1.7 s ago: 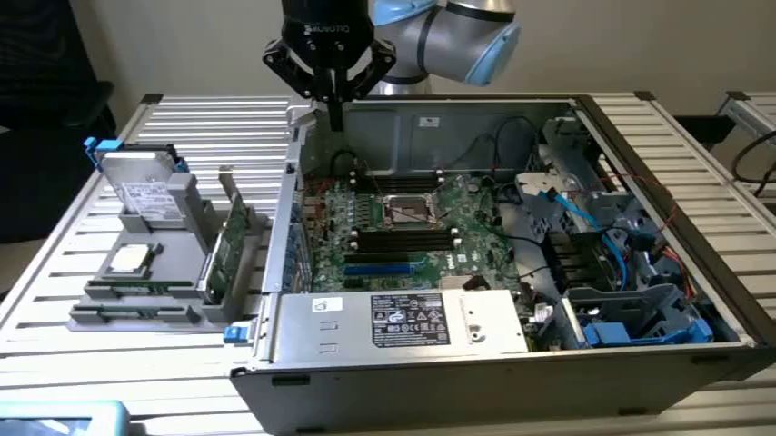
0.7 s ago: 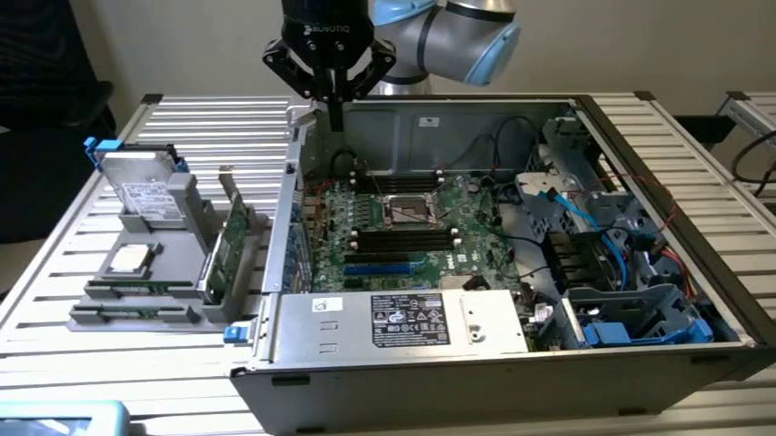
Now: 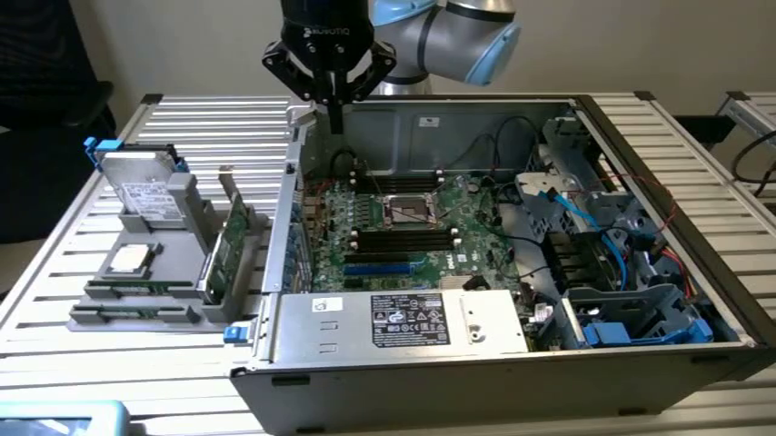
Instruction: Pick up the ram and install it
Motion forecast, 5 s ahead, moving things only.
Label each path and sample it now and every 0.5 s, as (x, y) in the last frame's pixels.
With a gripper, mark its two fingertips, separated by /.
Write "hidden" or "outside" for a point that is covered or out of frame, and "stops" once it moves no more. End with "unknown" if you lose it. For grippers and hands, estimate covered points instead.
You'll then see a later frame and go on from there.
gripper: (337, 129)/(337, 129) (336, 135)/(336, 135) (328, 138)/(328, 138) (316, 140)/(315, 140) (303, 143)/(302, 143) (290, 145)/(289, 145) (277, 147)/(276, 147) (265, 150)/(264, 150) (255, 156)/(254, 156) (244, 164)/(244, 164) (233, 172)/(233, 172)

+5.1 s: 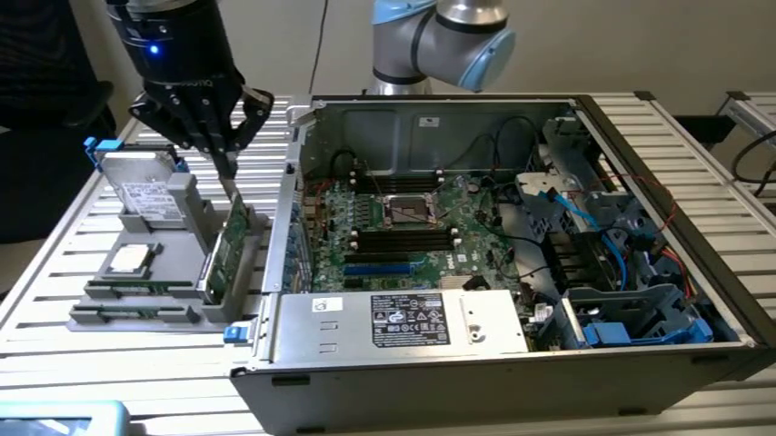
gripper: (231, 174)/(230, 174) (218, 182)/(218, 182) (206, 190)/(206, 190) (195, 199)/(195, 199) (182, 207)/(181, 207) (160, 211)/(160, 211) (138, 214)/(137, 214) (116, 218)/(116, 218) (100, 221)/(100, 221) (93, 223)/(93, 223) (93, 223)/(93, 223)

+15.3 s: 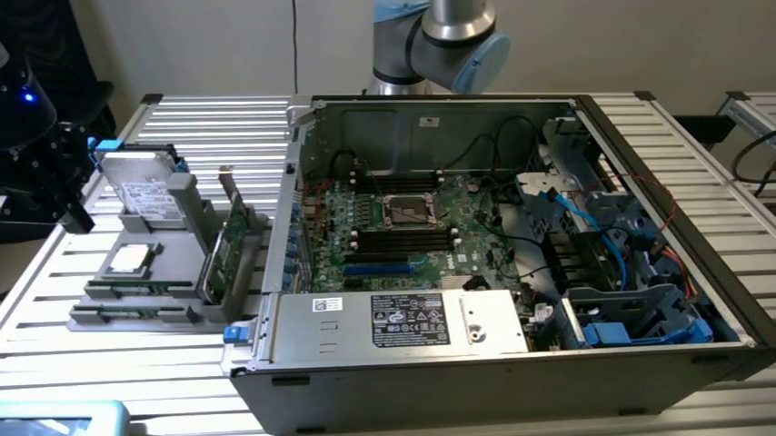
gripper: (81, 230)/(81, 230) (81, 230)/(81, 230) (81, 229)/(80, 231) (86, 223)/(76, 238) (90, 225)/(77, 245) (93, 233)/(81, 253) (98, 240)/(86, 260) (102, 249)/(90, 269) (104, 259)/(93, 280) (111, 264)/(100, 285) (117, 269)/(106, 289)

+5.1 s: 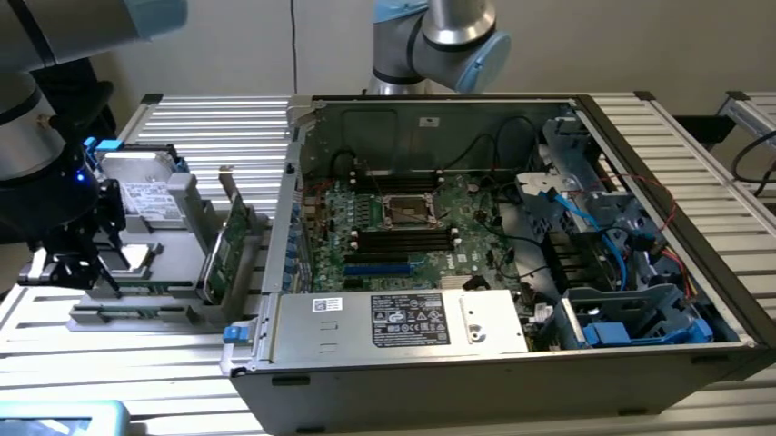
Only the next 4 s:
gripper: (118, 270)/(107, 290) (121, 275)/(111, 295) (125, 279)/(115, 299) (129, 283)/(120, 303) (133, 287)/(124, 307) (137, 292)/(128, 311) (140, 296)/(131, 315) (143, 299)/(134, 319) (145, 302)/(137, 322)

